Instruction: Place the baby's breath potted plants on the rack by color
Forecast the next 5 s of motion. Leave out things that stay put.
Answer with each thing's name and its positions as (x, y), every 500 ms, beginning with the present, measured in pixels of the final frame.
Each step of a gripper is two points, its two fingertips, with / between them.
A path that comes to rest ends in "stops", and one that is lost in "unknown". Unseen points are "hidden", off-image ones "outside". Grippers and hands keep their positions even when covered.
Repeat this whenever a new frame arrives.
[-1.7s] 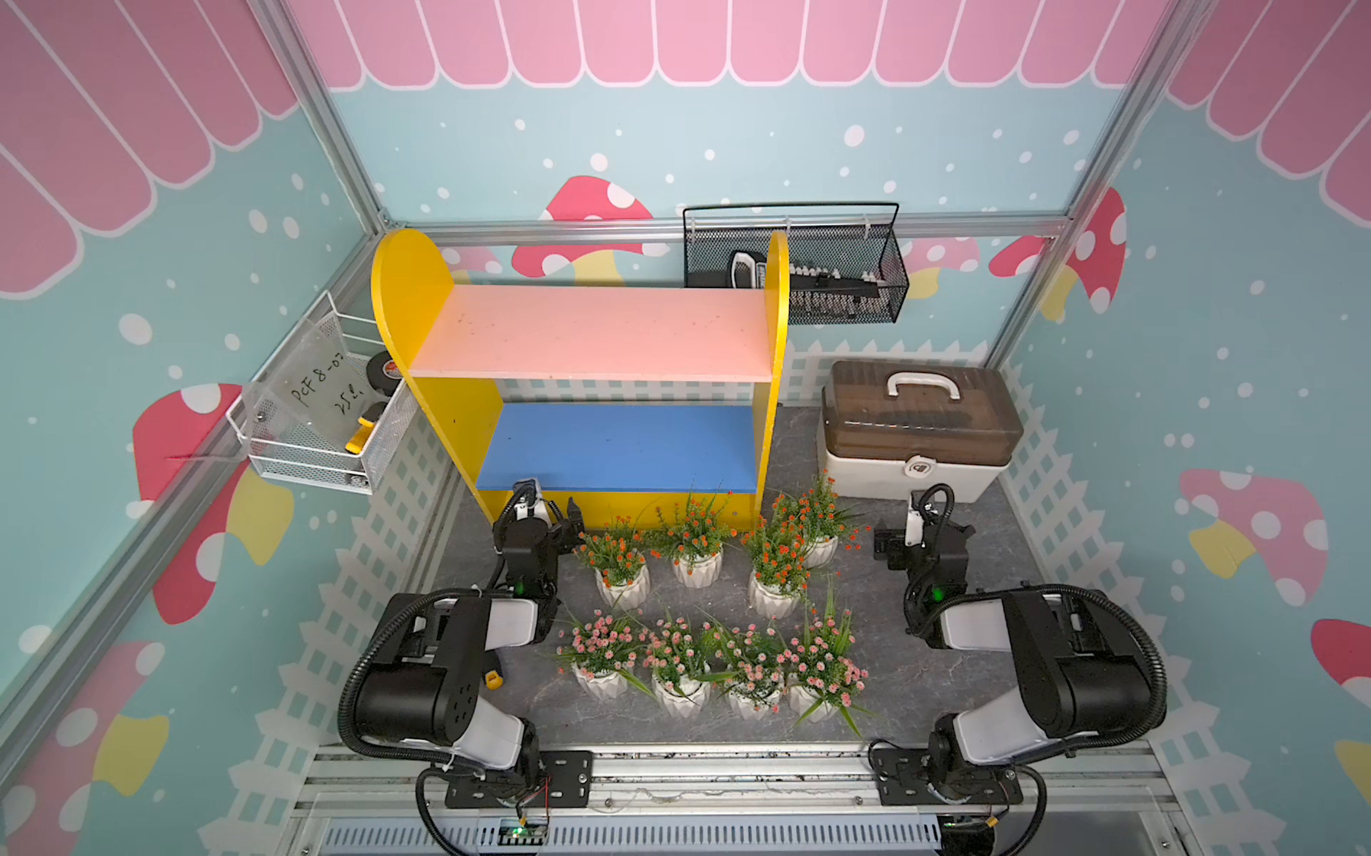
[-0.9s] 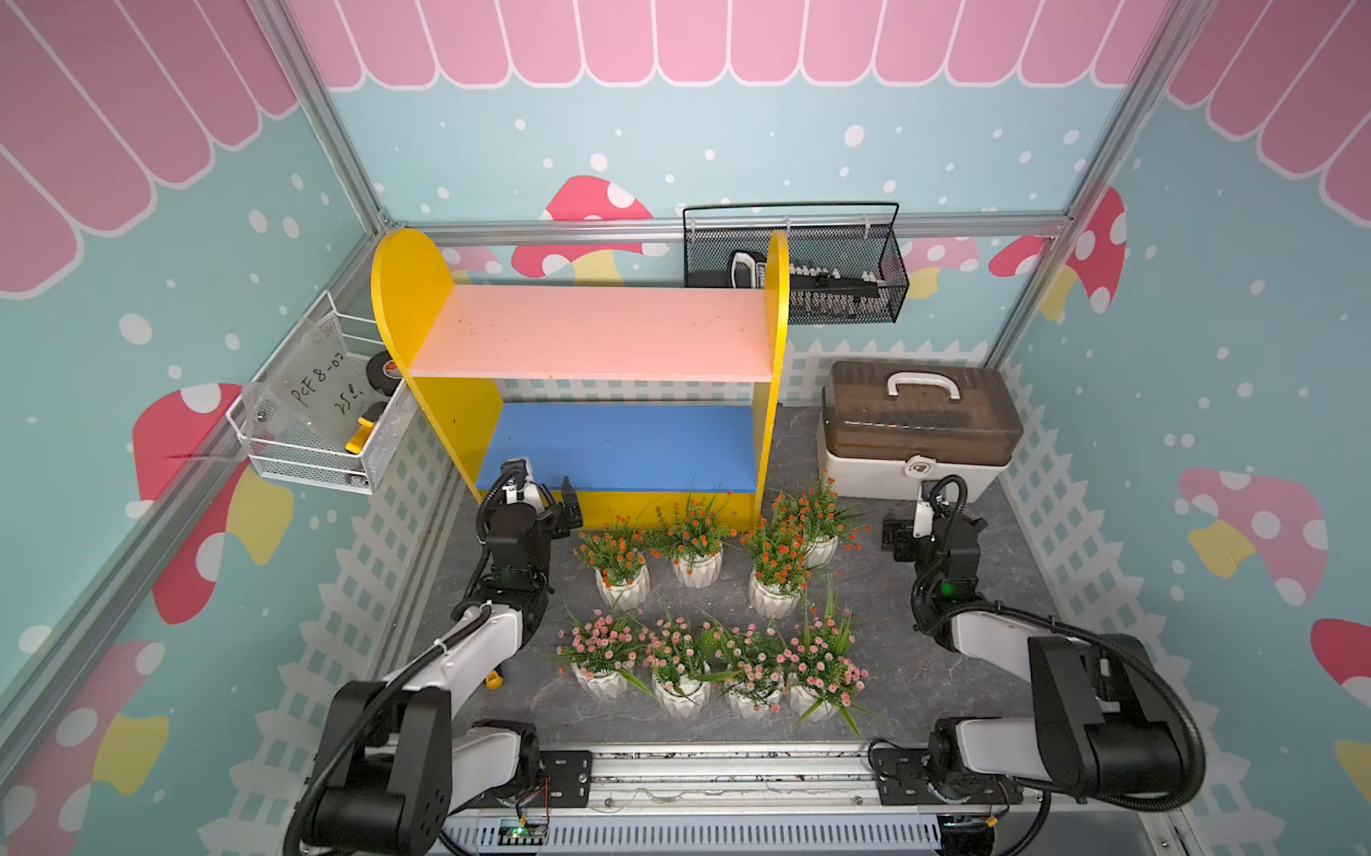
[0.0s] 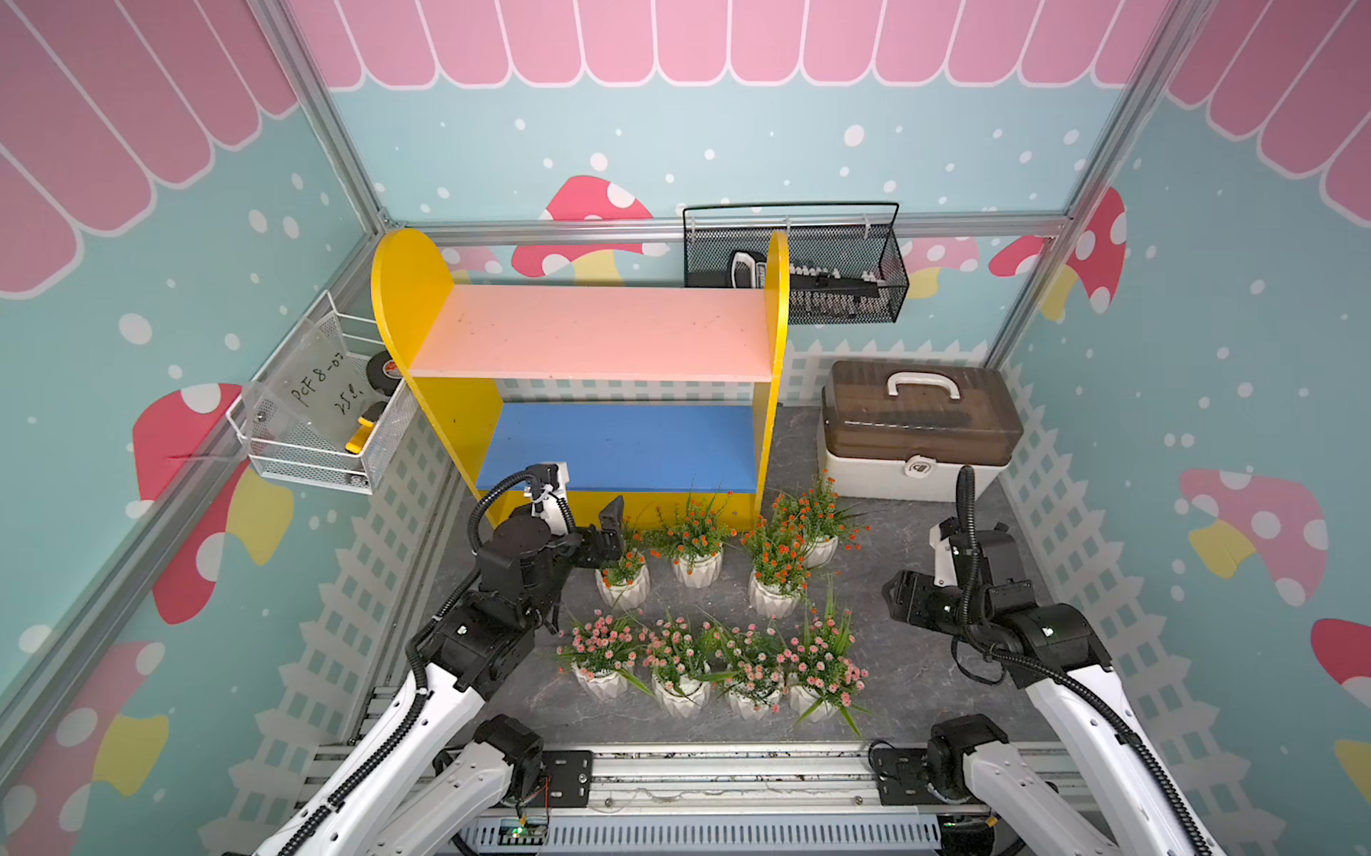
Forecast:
pink-flowered plant in white pot: (820, 672) (820, 672) (820, 672) (820, 672) (817, 670) (826, 654) (838, 633) (822, 597) (807, 560) (800, 543) (799, 539)
robot's left gripper: (558, 498)/(620, 501) (554, 502)/(616, 505) (560, 502)/(621, 505) (560, 504)/(620, 506) (564, 506)/(624, 510) (565, 509)/(624, 514) (579, 506)/(638, 516) (623, 515)/(674, 544) (702, 546)/(742, 600) (754, 553)/(795, 613) (769, 529)/(817, 584)
robot's right gripper: (885, 590)/(925, 601) (869, 640)/(900, 644) (853, 659)/(875, 659) (843, 666)/(859, 666) (835, 668)/(845, 667) (840, 662)/(845, 662) (863, 624)/(866, 624) (860, 555)/(864, 554) (839, 534)/(843, 532) (823, 532)/(826, 531) (815, 529)/(818, 528)

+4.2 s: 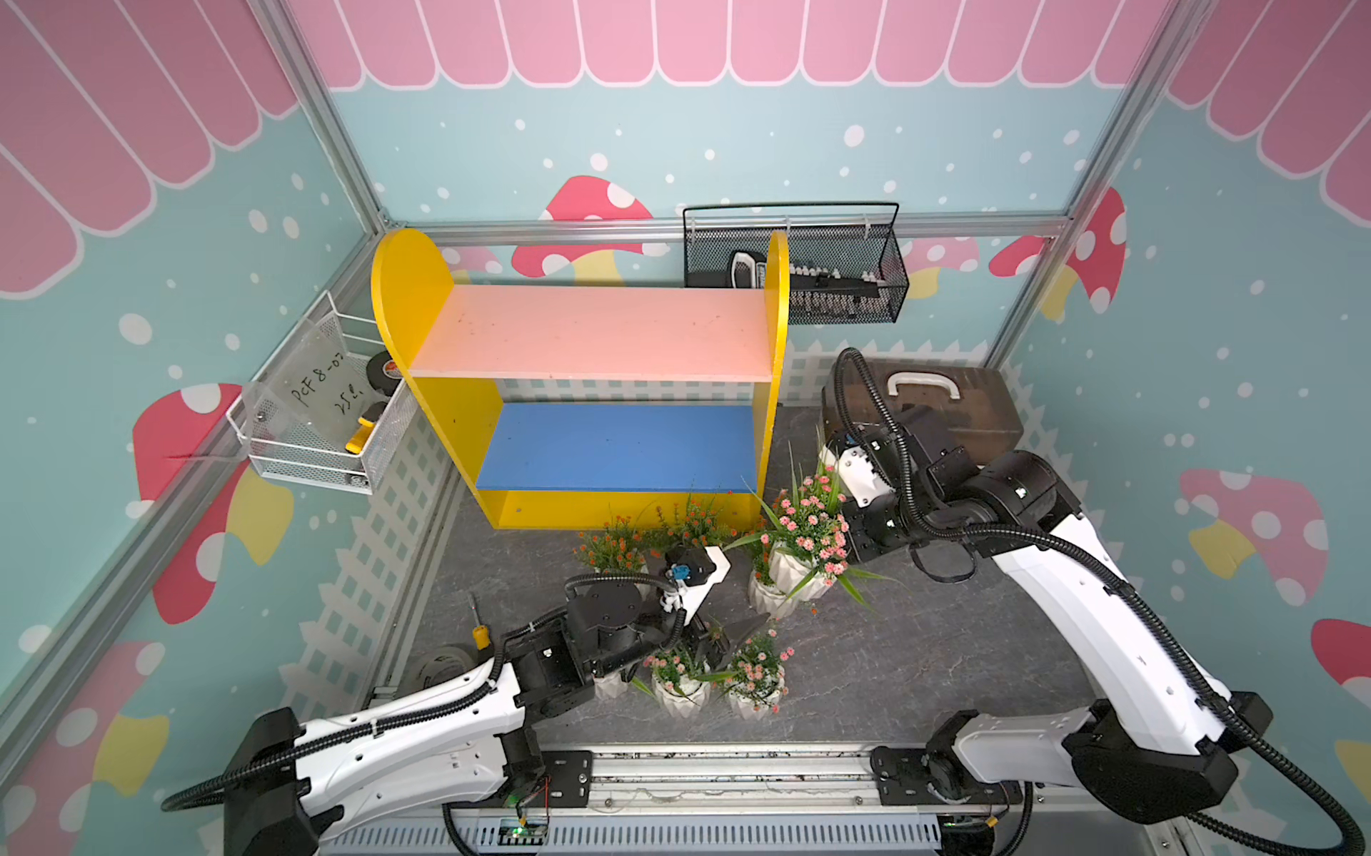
pink-flowered plant in white pot: (801, 546) (800, 542) (798, 537) (797, 534) (796, 529) (784, 495) (757, 422) (725, 354) (694, 291) (707, 266) (735, 267)
robot's left gripper: (729, 556)/(767, 616) (762, 538)/(808, 595) (772, 526)/(820, 580) (772, 529)/(815, 575) (764, 526)/(809, 569) (748, 510)/(797, 549) (713, 432)/(771, 461) (679, 378)/(742, 401) (663, 325)/(726, 342) (681, 298)/(741, 311) (704, 304)/(759, 319)
robot's right gripper: (831, 534)/(835, 532) (818, 530)/(821, 528) (814, 529)/(817, 528) (809, 529)/(815, 527) (827, 510)/(844, 504) (889, 523)/(915, 519) (874, 563)/(897, 561) (876, 571)/(899, 569) (878, 571)/(901, 570) (889, 581)/(913, 579) (893, 582)/(918, 581)

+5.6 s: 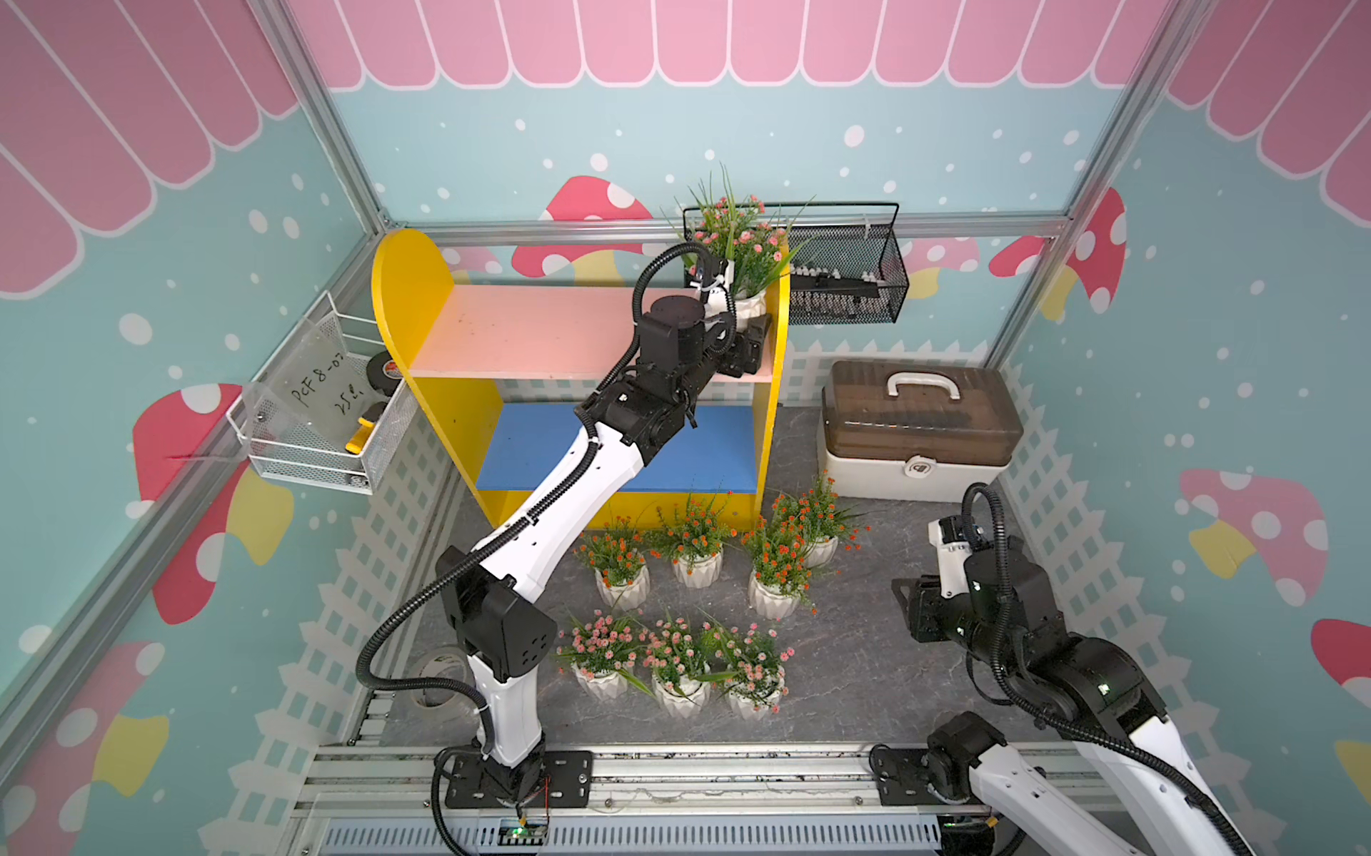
robot's left gripper: (708, 304)/(763, 318) (704, 298)/(766, 312) (693, 301)/(756, 317) (655, 341)/(720, 362) (654, 456)/(714, 485) (656, 538)/(709, 570) (650, 544)/(702, 575) (639, 552)/(690, 582) stops
robot's right gripper: (894, 583)/(919, 581) (893, 583)/(919, 581) (891, 583)/(919, 581) (883, 583)/(914, 582) (856, 598)/(883, 597) (821, 646)/(843, 642) (801, 657)/(818, 653) (776, 658)/(792, 652) (770, 661)/(783, 657) stops

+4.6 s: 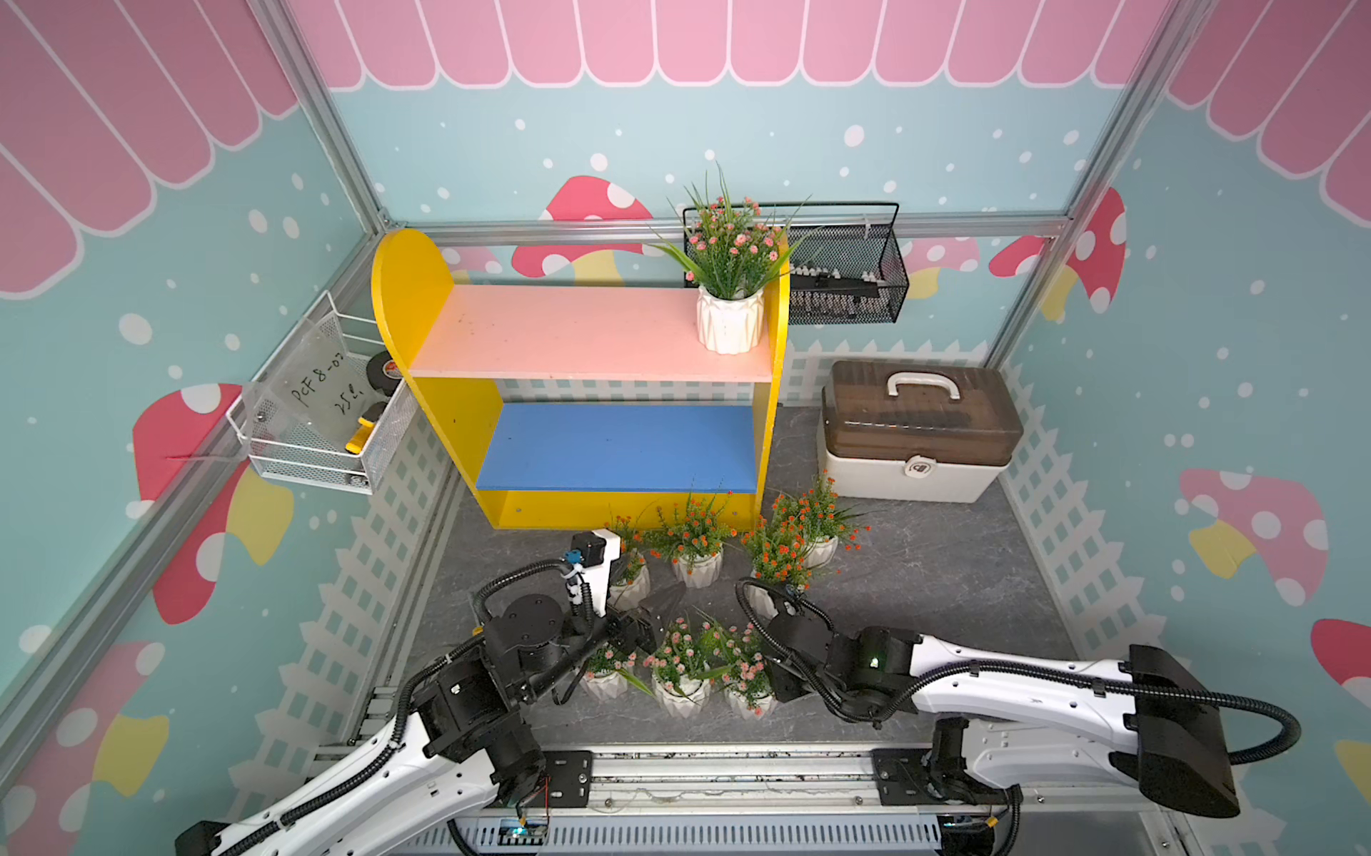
pink-flowered plant in white pot: (745, 672) (758, 661) (770, 651) (783, 621) (793, 573) (787, 569) (780, 565) (778, 565) (775, 565) (757, 529) (710, 455)
robot's left gripper: (633, 558)/(683, 587) (636, 560)/(685, 589) (637, 560)/(687, 590) (658, 556)/(706, 593) (695, 556)/(737, 609) (732, 561)/(773, 623) (754, 555)/(797, 614) (757, 555)/(799, 610) (751, 554)/(793, 604) (729, 542)/(774, 588) (683, 483)/(738, 519)
robot's right gripper: (770, 661)/(780, 658) (768, 662)/(777, 659) (778, 657)/(782, 656) (813, 605)/(816, 604) (812, 564)/(816, 562) (799, 556)/(802, 555) (797, 556)/(799, 555) (794, 556)/(798, 555) (789, 553)/(799, 547) (826, 548)/(840, 543) (826, 584)/(842, 579)

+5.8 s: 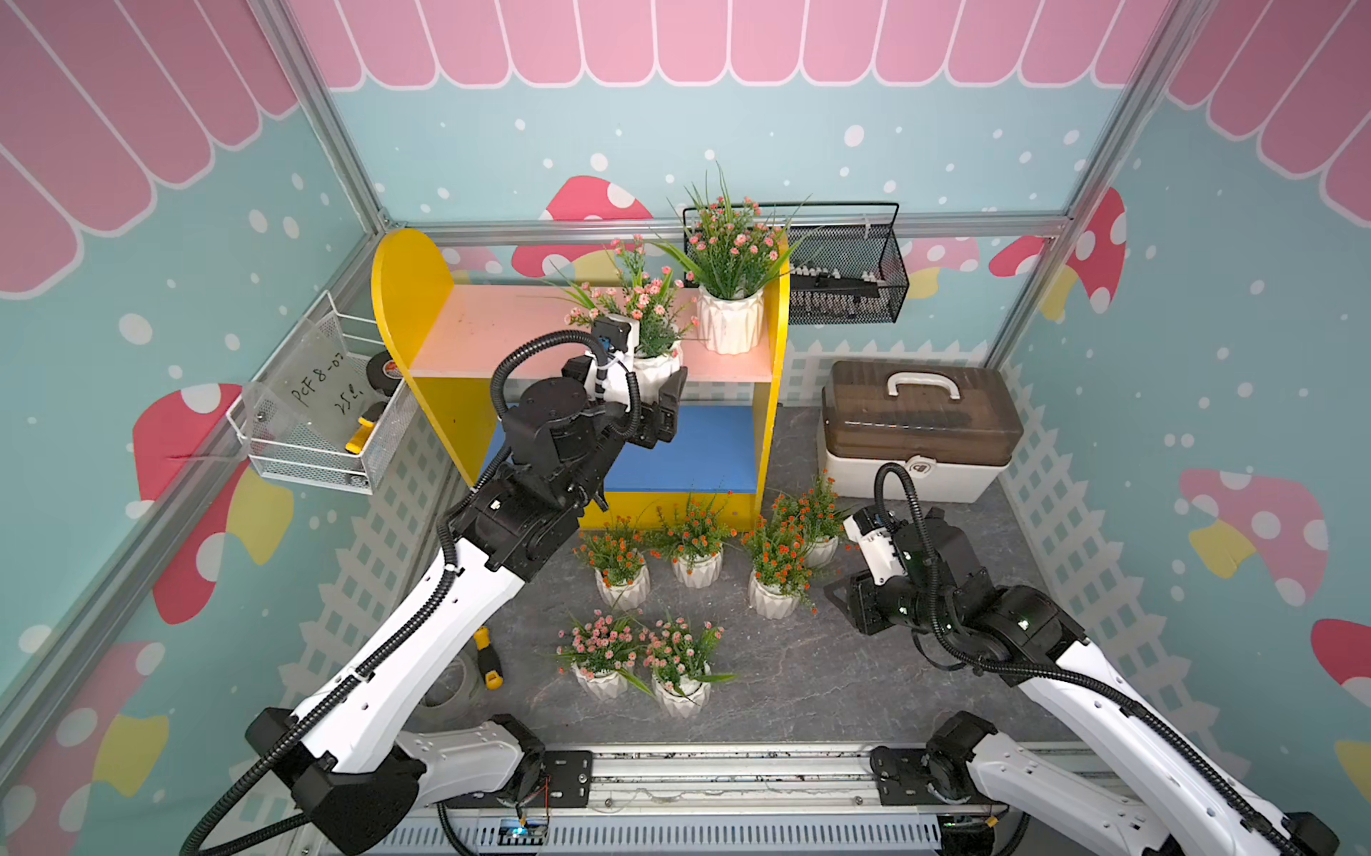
pink-flowered plant in white pot: (636, 336) (627, 299) (639, 284) (649, 273) stops
robot's left gripper: (617, 352)/(681, 372) (604, 326)/(663, 340) (615, 305)/(671, 318) (629, 301)/(682, 314) (626, 294)/(687, 309) (602, 309)/(667, 325) (619, 405)/(683, 427) (626, 499)/(683, 523) (599, 521)/(658, 541) (581, 528)/(640, 545) (576, 531)/(636, 546)
robot's right gripper: (826, 590)/(844, 584) (828, 592)/(846, 585) (837, 593)/(856, 586) (844, 595)/(863, 588) (845, 595)/(865, 587) (842, 594)/(861, 587) (821, 598)/(837, 592) (774, 636)/(788, 628) (738, 650)/(750, 643) (712, 652)/(723, 645) (703, 657)/(713, 651)

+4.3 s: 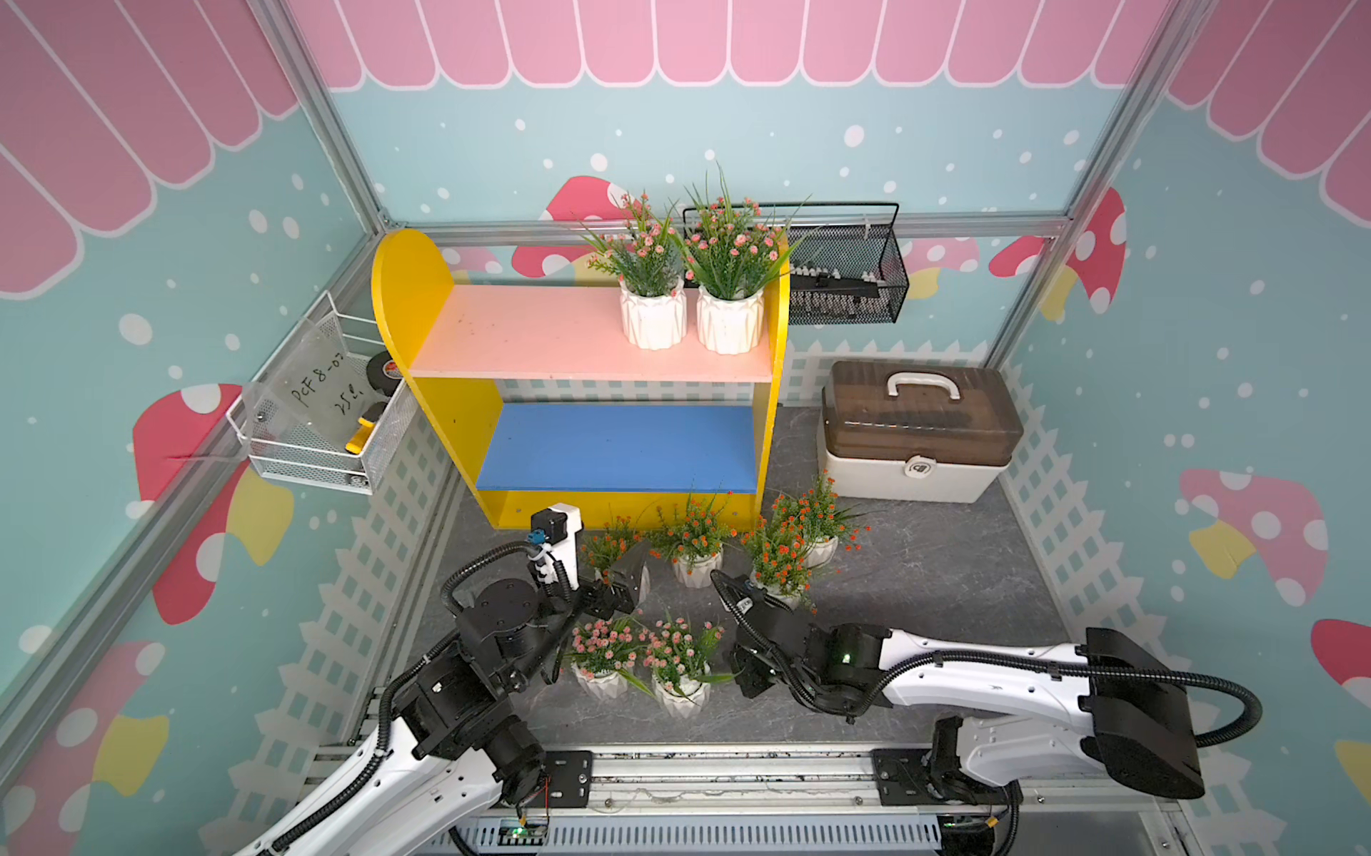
pink-flowered plant in white pot: (679, 666) (676, 666) (670, 668) (668, 668) (664, 668) (672, 662) (709, 626) (741, 566) (748, 549) stops
robot's left gripper: (587, 525)/(646, 543) (577, 530)/(637, 546) (575, 531)/(636, 546) (575, 531)/(635, 546) (575, 531)/(636, 547) (575, 531)/(636, 547) (587, 529)/(645, 548) (637, 538)/(685, 578) (680, 555)/(720, 609) (709, 557)/(748, 614) (723, 550)/(764, 604)
robot's right gripper: (724, 656)/(736, 650) (706, 654)/(716, 648) (699, 659)/(708, 653) (690, 660)/(700, 653) (684, 662)/(693, 657) (686, 656)/(690, 654) (731, 612)/(735, 610) (759, 550)/(762, 548) stops

